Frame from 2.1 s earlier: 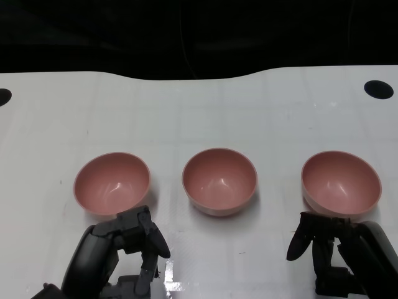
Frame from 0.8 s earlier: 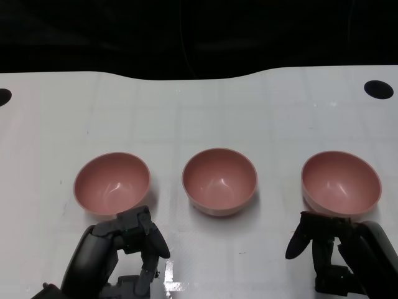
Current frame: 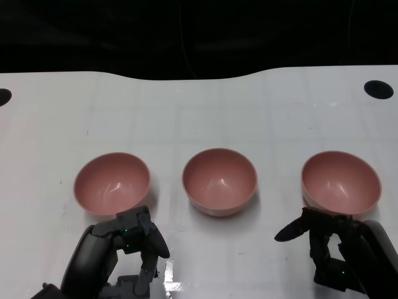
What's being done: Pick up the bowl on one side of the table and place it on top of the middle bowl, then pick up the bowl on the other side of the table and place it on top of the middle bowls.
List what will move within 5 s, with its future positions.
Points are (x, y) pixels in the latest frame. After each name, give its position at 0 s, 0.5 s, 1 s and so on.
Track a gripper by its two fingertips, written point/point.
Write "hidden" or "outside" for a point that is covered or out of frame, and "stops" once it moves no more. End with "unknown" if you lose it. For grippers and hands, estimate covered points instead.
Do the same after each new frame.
pink bowl: (341, 186) (341, 186) (341, 186) (341, 186) (341, 186) (341, 186) (342, 186) (349, 187) (353, 189) (354, 189) (348, 182)
right gripper: (315, 232)/(275, 239) (309, 228)/(274, 216) (299, 225)/(285, 194) (296, 231)/(294, 175) (300, 231)/(305, 165) (311, 225)/(317, 163) (322, 224)/(325, 168) (328, 230)/(329, 189) (330, 229)/(328, 200) (327, 218)/(325, 196) (325, 210)/(323, 190)

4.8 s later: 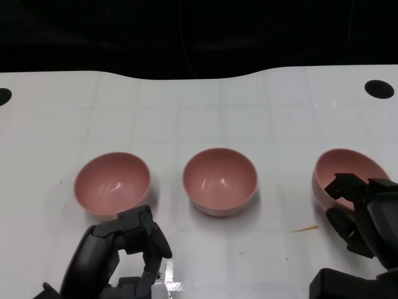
pink bowl: (353, 184) (341, 177) (328, 173) (308, 166) (284, 157) (264, 160) (253, 158) (242, 160) (234, 165) (225, 174) (218, 175)
left gripper: (152, 247)/(170, 257) (153, 246)/(171, 255) (154, 245)/(172, 255) (154, 245)/(172, 256) (154, 246)/(172, 256) (154, 246)/(173, 257) (155, 247)/(174, 258) (156, 247)/(175, 258) (156, 247)/(175, 257) (158, 247)/(176, 257) (160, 249)/(178, 259)
right gripper: (328, 211)/(326, 191) (320, 209)/(317, 188) (310, 207)/(305, 186) (294, 202)/(288, 181) (273, 195)/(267, 175) (256, 196)/(249, 176) (242, 196)/(236, 177) (231, 198)/(225, 180) (224, 201)/(218, 183) (218, 209)/(211, 192) (215, 212)/(199, 188)

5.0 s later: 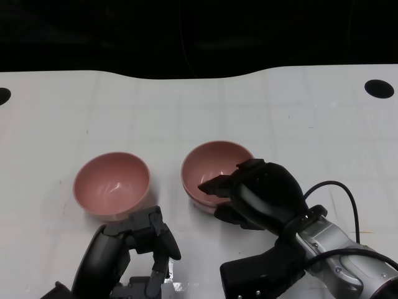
left gripper: (160, 249)/(178, 259) (161, 249)/(179, 259) (160, 248)/(178, 258) (160, 248)/(178, 258) (159, 247)/(177, 257) (156, 243)/(174, 254) (153, 240)/(170, 250) (154, 236)/(168, 238) (160, 233)/(165, 211) (166, 232)/(164, 182) (162, 230)/(159, 167)
right gripper: (215, 212)/(199, 188) (223, 209)/(205, 162) (233, 216)/(214, 157) (246, 229)/(228, 167) (263, 245)/(245, 187) (270, 248)/(254, 212) (277, 250)/(262, 237) (290, 247)/(273, 244) (298, 243)/(280, 248) stops

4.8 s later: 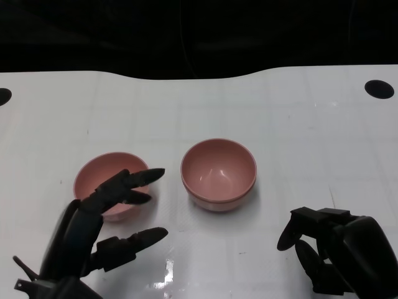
pink bowl: (113, 186) (113, 186) (113, 186) (113, 186) (113, 186) (114, 179) (116, 169) (122, 149) (150, 121) (192, 124) (220, 149)
left gripper: (167, 231)/(164, 171) (155, 229)/(152, 160) (144, 227)/(140, 150) (139, 226)/(141, 150) (125, 228)/(137, 165) (125, 218)/(136, 170) (129, 207)/(137, 172) (136, 187)/(139, 161) (159, 163)/(162, 138) (193, 167)/(200, 141) (214, 189)/(225, 164)

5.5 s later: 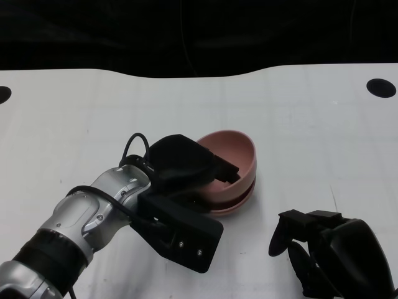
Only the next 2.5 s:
left gripper: (210, 206)/(236, 180) (209, 208)/(244, 152) (200, 209)/(226, 143) (185, 219)/(202, 160) (167, 230)/(184, 208) (149, 242)/(167, 257)
right gripper: (290, 243)/(271, 255) (290, 242)/(270, 254) (291, 241)/(271, 253) (293, 243)/(273, 255) (298, 248)/(276, 259) (302, 252)/(280, 264)

